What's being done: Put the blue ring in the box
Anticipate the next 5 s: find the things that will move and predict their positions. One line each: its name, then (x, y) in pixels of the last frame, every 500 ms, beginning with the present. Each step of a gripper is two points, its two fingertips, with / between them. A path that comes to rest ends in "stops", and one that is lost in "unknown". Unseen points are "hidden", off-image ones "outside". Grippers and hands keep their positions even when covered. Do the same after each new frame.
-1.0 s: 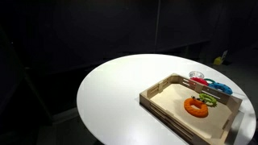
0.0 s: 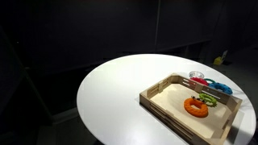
gripper: outside outside/(248, 25) (255, 34)/(238, 33) (253, 44)/(235, 43) (252, 46)/(235, 45) (254, 54)/(236, 55) (251, 66)/(234, 68) (245, 75)/(229, 77) (242, 82)/(226, 84) (239, 87)/(226, 89) (234, 91)/(228, 91)

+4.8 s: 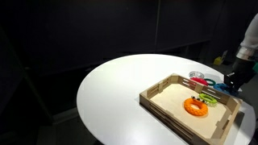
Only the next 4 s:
blue ring: (226, 90) (225, 88) (222, 82) (217, 81) (214, 87) (212, 94) (210, 101) (212, 102) (214, 104)
gripper: (236, 90)/(228, 91) (233, 90)/(228, 91) (230, 83)/(224, 84) (226, 83)/(220, 83) (221, 86)/(215, 85) (218, 91)/(212, 91) (222, 92)/(209, 94) (231, 85)/(213, 87) (246, 74)/(229, 77)

